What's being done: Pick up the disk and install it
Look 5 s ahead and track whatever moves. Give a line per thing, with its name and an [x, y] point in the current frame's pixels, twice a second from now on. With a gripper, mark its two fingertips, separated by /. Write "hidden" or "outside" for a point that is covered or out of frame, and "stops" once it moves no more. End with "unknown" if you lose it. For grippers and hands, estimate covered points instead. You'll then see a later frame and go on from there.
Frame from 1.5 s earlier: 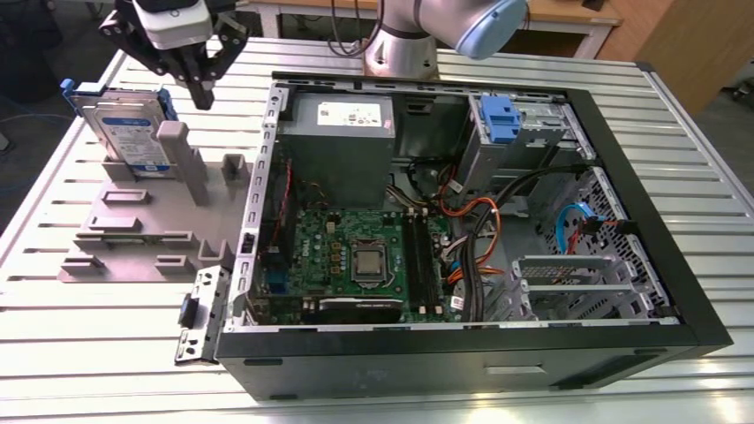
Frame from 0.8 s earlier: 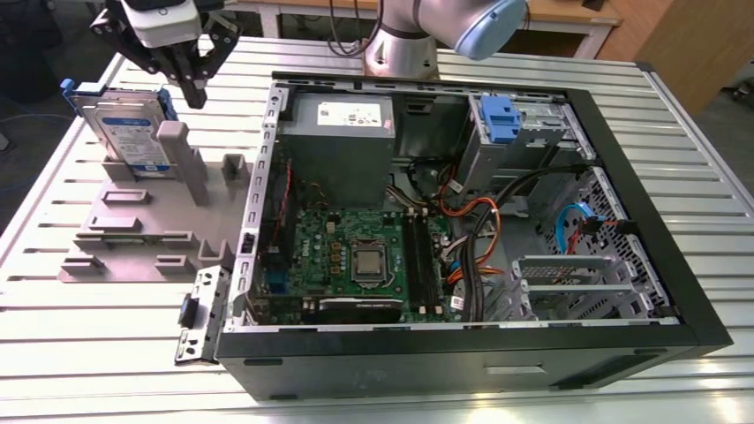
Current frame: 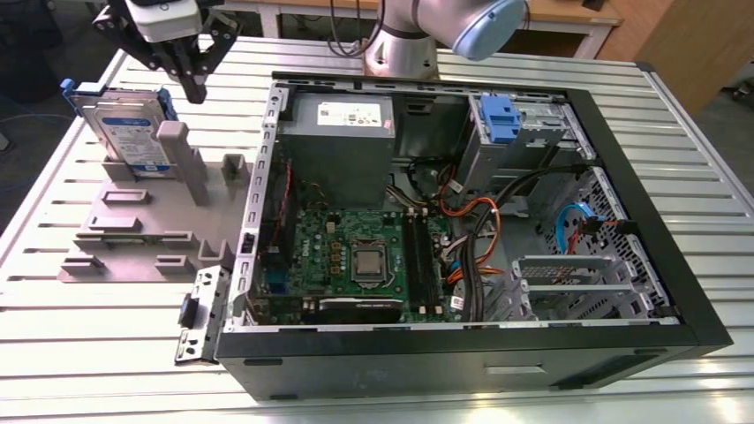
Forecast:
gripper: [203, 100]/[203, 100] [197, 98]/[196, 98] [188, 96]/[188, 96] [178, 94]/[178, 94] [168, 93]/[168, 93] [163, 93]/[163, 93] [155, 93]/[155, 93] [146, 93]/[146, 92] [137, 92]/[136, 92] [129, 91]/[128, 91] [123, 90]/[122, 90]

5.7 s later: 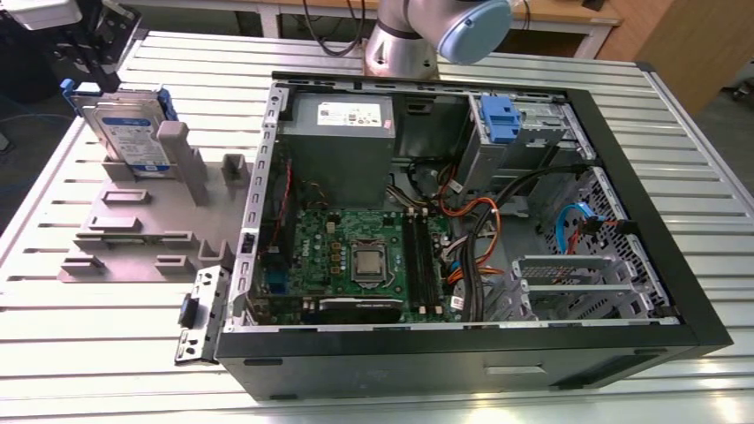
gripper: [117, 89]/[117, 89] [117, 89]/[116, 89] [118, 88]/[117, 88] [115, 86]/[114, 86] [108, 85]/[107, 85] [101, 84]/[100, 84] [95, 84]/[95, 84] stops

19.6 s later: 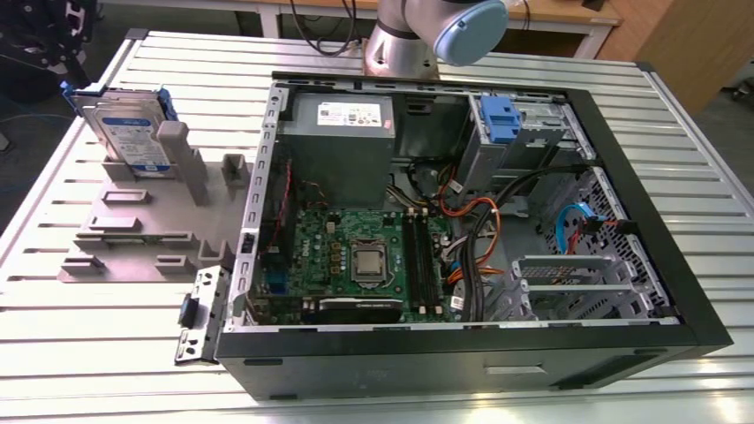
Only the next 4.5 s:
gripper: [84, 86]/[84, 86] [84, 86]/[84, 86] [84, 86]/[84, 87] [84, 87]/[84, 87] [86, 88]/[86, 88] [88, 87]/[86, 89] [92, 82]/[81, 96] [94, 77]/[79, 101] stops

